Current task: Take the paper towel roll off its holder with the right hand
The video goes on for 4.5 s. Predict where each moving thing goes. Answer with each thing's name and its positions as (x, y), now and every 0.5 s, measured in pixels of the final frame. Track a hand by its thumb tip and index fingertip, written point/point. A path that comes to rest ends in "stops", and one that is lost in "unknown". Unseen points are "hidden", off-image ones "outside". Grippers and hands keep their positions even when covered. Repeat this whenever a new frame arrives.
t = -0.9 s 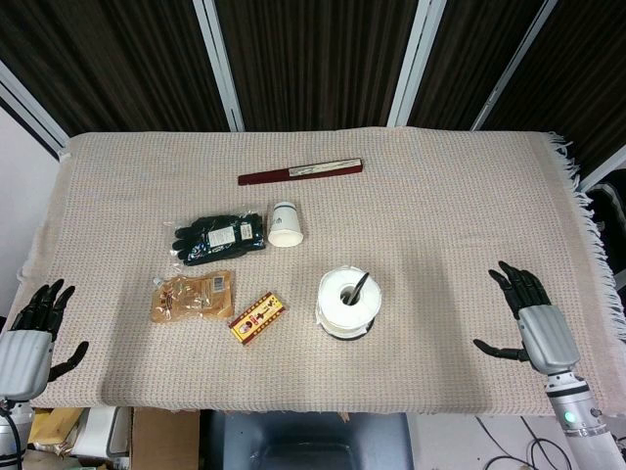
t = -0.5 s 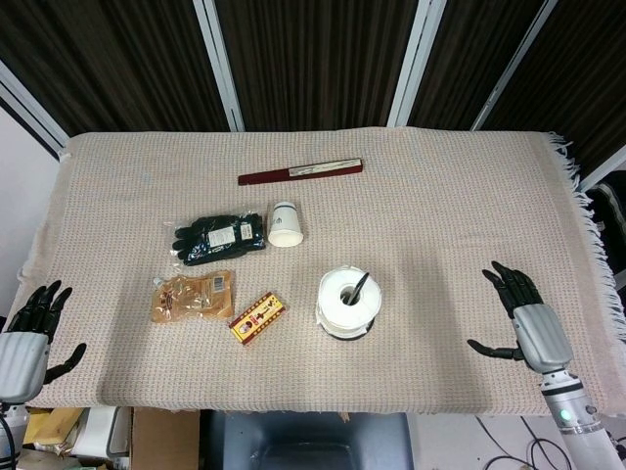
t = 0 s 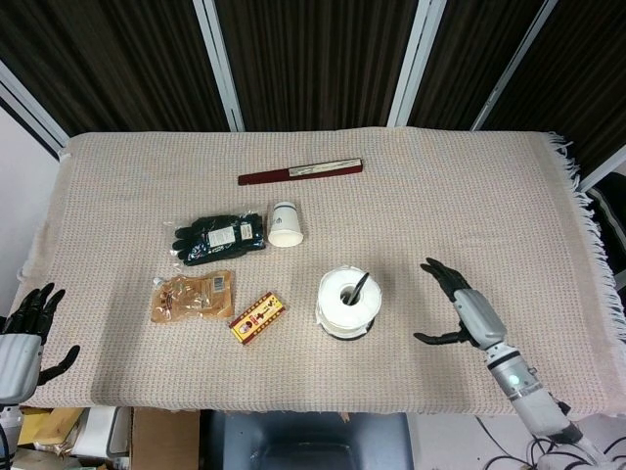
white paper towel roll: (348, 301) (348, 300) (342, 298) (341, 290) (381, 280) (483, 287) (466, 291) stops
black wire towel holder: (350, 305) (349, 304) (343, 297) (337, 300) (334, 305) stops
left robot hand: (77, 347)/(64, 291) (73, 346)/(58, 290) (74, 348)/(58, 291) (77, 349)/(65, 293) (82, 349)/(72, 292) stops
right robot hand: (414, 335)/(421, 264) (359, 332)/(359, 265) (343, 323)/(341, 265) (339, 315)/(337, 256) (383, 327)/(383, 235) (473, 326)/(487, 250) (463, 318)/(469, 252) (463, 327)/(473, 258) (500, 329)/(519, 262) (522, 331)/(546, 263)

